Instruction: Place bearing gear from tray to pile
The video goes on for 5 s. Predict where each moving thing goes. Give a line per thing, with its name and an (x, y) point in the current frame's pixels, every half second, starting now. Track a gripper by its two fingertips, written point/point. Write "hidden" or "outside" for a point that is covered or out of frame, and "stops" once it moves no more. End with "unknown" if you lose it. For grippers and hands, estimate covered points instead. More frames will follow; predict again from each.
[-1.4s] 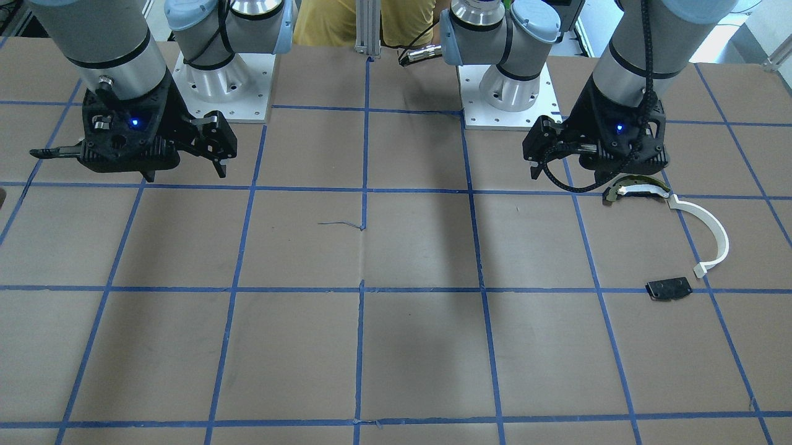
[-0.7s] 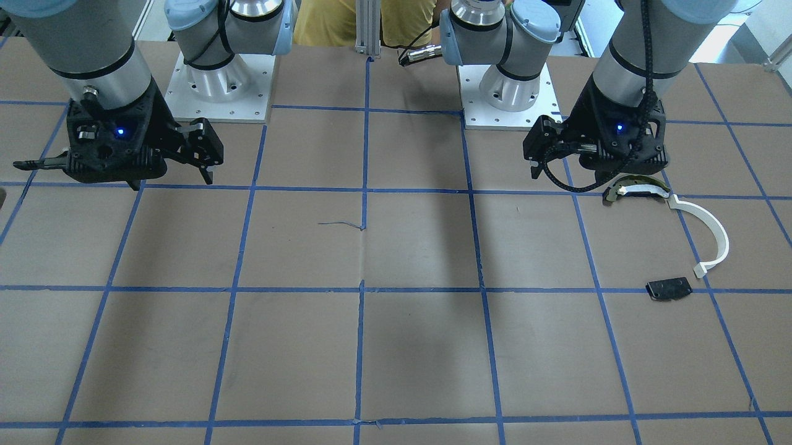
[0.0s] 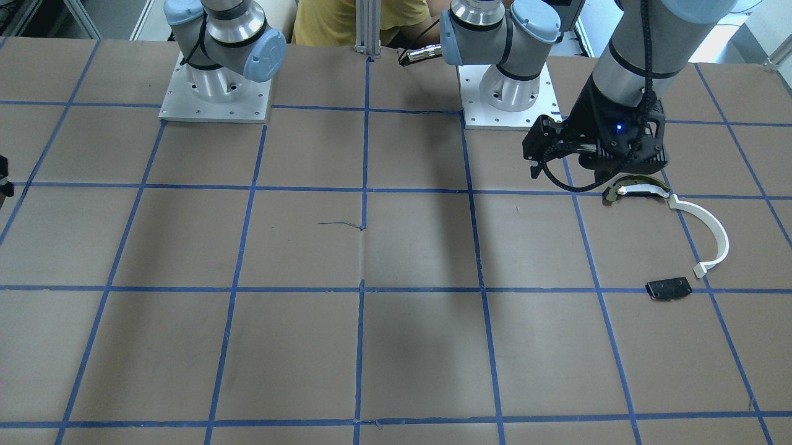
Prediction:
right gripper: (535, 178)/(599, 182) (535, 178)/(599, 182) (535, 178)/(599, 182) (535, 178)/(599, 182) (535, 178)/(599, 182) (535, 178)/(599, 182) (535, 178)/(599, 182) (538, 174)/(603, 178) (543, 169)/(609, 172) stops

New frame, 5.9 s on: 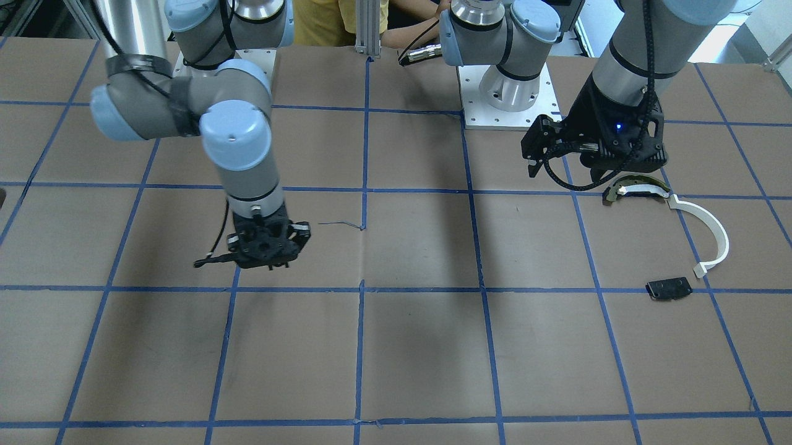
left gripper: (275, 262)/(285, 262) (329, 253)/(340, 253) (371, 246)/(385, 246) (297, 260)/(324, 260) outside outside outside outside outside outside outside
right gripper: (532, 177)/(596, 180) (523, 185)/(585, 189) (513, 193)/(572, 198) (486, 199)/(536, 205) (434, 222)/(470, 226) (385, 244)/(407, 247) (384, 246)/(403, 249) (384, 248)/(399, 250) (384, 248)/(396, 251) (425, 254)/(435, 257) (509, 267)/(519, 269)

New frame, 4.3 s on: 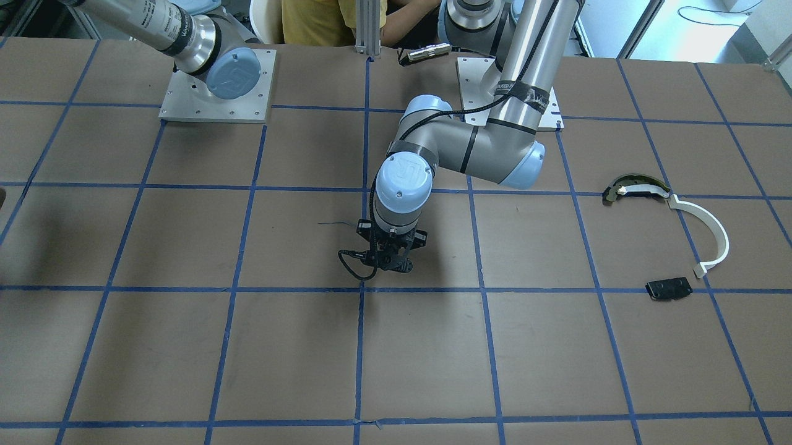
left gripper: outside outside outside outside outside (289, 265)/(299, 265) (377, 249)/(388, 249) (309, 258)/(345, 256) (235, 249)/(292, 246) (163, 199)/(232, 198) (151, 170)/(224, 172)
right gripper: (385, 248)/(395, 251) (468, 261)/(478, 263) (552, 273)/(562, 275) (614, 273)/(624, 275) (656, 262)/(666, 263) (695, 251)/(705, 252) (684, 246)/(693, 247) (681, 247)/(695, 249) (649, 256)/(673, 259) (551, 283)/(597, 286) (459, 280)/(505, 286)

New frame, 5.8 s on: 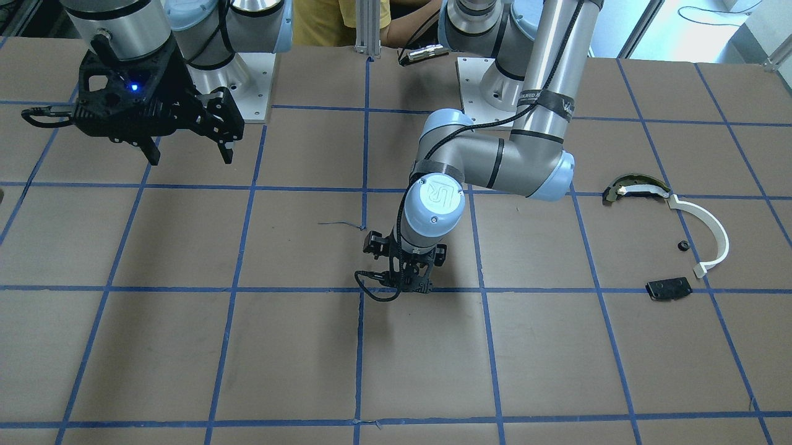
right gripper: (380, 260)/(415, 266) (382, 257)/(408, 262) (385, 255)/(402, 258) (386, 253)/(398, 256) (403, 256)/(413, 259) (513, 274)/(523, 276) (582, 269)/(592, 270) (639, 256)/(649, 258) (694, 245)/(704, 246) (689, 246)/(699, 248) (683, 248)/(694, 249)

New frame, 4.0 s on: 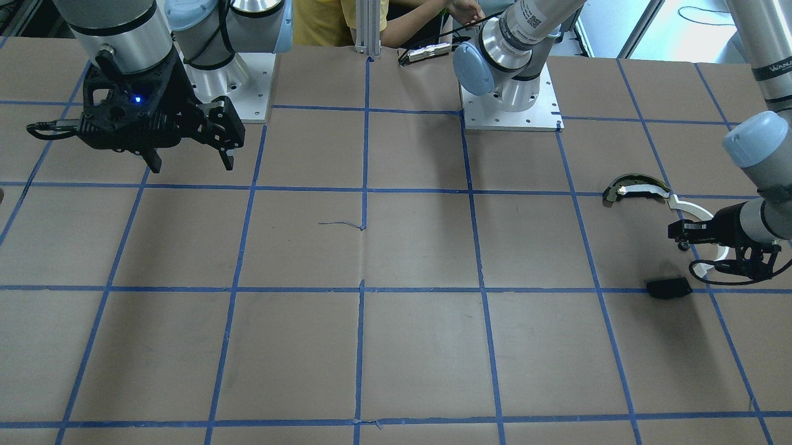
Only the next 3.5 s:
right gripper: (694, 245)/(704, 246) (689, 246)/(699, 248) (684, 248)/(694, 249) (678, 250)/(689, 251) (673, 249)/(691, 251) (649, 239)/(686, 242) (623, 228)/(679, 232) (608, 221)/(674, 226)

